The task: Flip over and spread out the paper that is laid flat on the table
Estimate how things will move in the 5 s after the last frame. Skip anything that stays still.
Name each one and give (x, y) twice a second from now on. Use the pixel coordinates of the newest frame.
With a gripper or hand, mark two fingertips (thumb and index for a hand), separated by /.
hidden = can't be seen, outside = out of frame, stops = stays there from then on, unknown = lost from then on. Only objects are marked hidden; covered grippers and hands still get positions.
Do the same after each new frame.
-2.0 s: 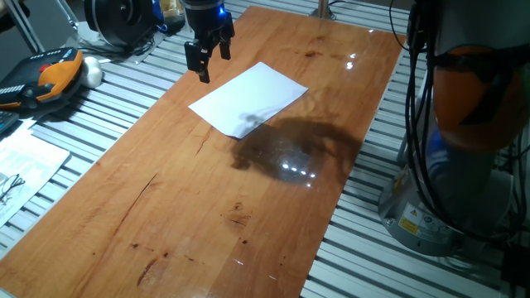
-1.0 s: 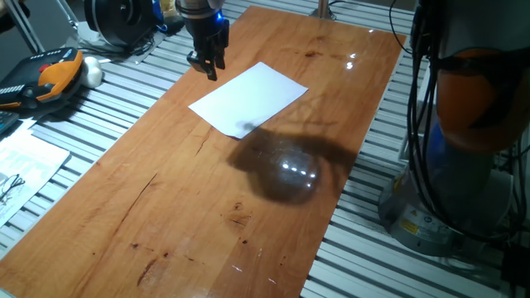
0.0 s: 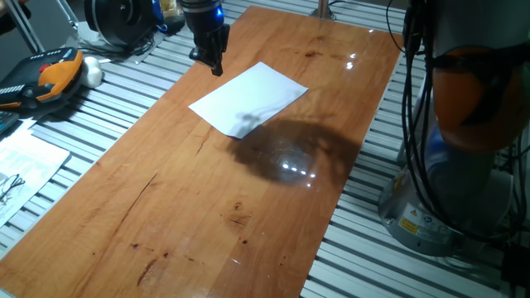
human hand: outside outside outside outside outside outside outside (43, 7)/(51, 2) (46, 13)/(55, 9) (45, 16)/(53, 11) (45, 17)/(53, 12)
gripper: (217, 72)/(217, 72) (217, 73)/(217, 73) (217, 73)/(217, 73) (217, 73)/(217, 73) (217, 73)/(217, 73) (217, 74)/(217, 74) (221, 85)/(221, 85) (225, 99)/(225, 99) (226, 111)/(226, 111) (227, 120)/(227, 120) (228, 125)/(228, 125)

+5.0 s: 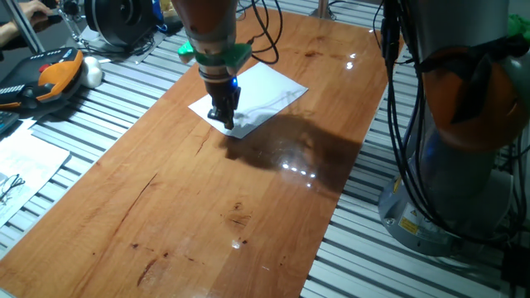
gripper: (228, 125)/(228, 125) (229, 129)/(229, 129) (229, 133)/(231, 130) (228, 136)/(233, 129) (229, 137)/(234, 130) (229, 138)/(234, 131) (229, 139)/(234, 131) (230, 139)/(234, 133) (231, 136)/(233, 134) (233, 135)/(233, 135) (231, 132)/(231, 132)

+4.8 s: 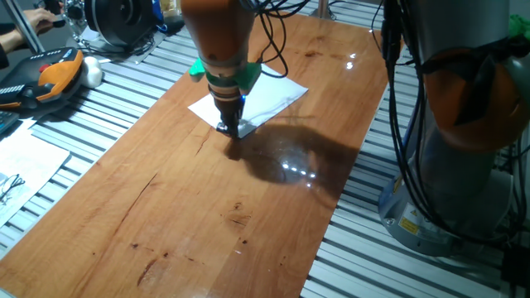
white sheet of paper: (248, 99) (245, 101) (240, 102) (234, 102) (230, 102) (227, 98) (224, 94) (224, 93) (224, 93) (224, 92) (225, 88)
human hand: (49, 23)/(59, 17) (40, 16)/(47, 11) outside outside outside outside outside outside (34, 9)/(41, 3) (34, 10)/(41, 4) outside
gripper: (233, 134)/(233, 134) (227, 127)/(227, 127) (215, 116)/(215, 116) (207, 103)/(207, 103) (208, 88)/(208, 88) (217, 69)/(217, 69) stops

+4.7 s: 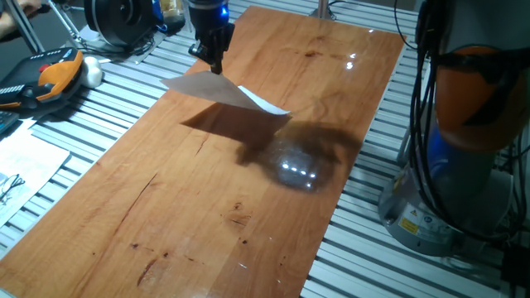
white sheet of paper: (224, 92) (225, 85) (226, 79) (225, 80) (223, 82) stops
gripper: (216, 70)/(216, 70) (217, 66)/(217, 66) (214, 48)/(214, 48) (210, 44)/(210, 44) (213, 41)/(213, 41) stops

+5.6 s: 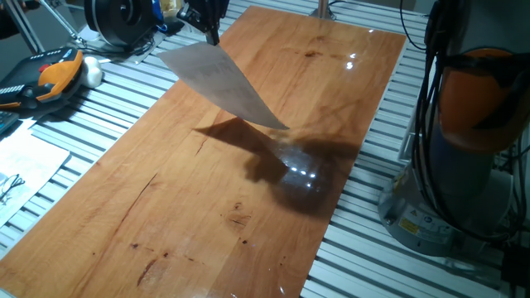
white sheet of paper: (219, 83) (220, 83) (222, 82) (224, 82) (222, 87) (220, 91) (223, 82) (226, 72) (230, 64) (239, 62) (244, 64)
gripper: (214, 40)/(214, 40) (213, 41)/(213, 41) (213, 37)/(213, 37) (218, 33)/(218, 33) (218, 39)/(218, 39) (220, 45)/(220, 45) (216, 33)/(216, 33) (218, 11)/(218, 11) (227, 4)/(227, 4) (237, 4)/(237, 4) (243, 5)/(243, 5)

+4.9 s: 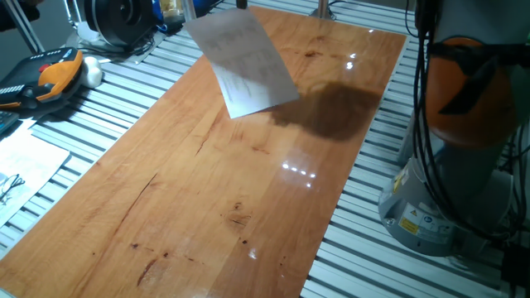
white sheet of paper: (243, 63) (251, 66) (259, 70) (262, 76) (262, 81) (263, 86) (263, 90) stops
human hand: outside outside (58, 2)/(66, 1) (60, 5)/(69, 2) (61, 7)/(70, 3) (62, 9)/(70, 4) (63, 11)/(71, 5) (63, 11)/(72, 5) (64, 11)/(72, 6) (69, 9)/(76, 4) (70, 10)/(78, 5)
gripper: (242, 5)/(242, 5) (252, 10)/(252, 10) (264, 20)/(264, 20) (270, 33)/(270, 33) (270, 40)/(270, 40) (275, 39)/(275, 39) (269, 58)/(269, 58) (271, 59)/(271, 59) (274, 50)/(274, 50) (279, 45)/(279, 45) (279, 50)/(279, 50)

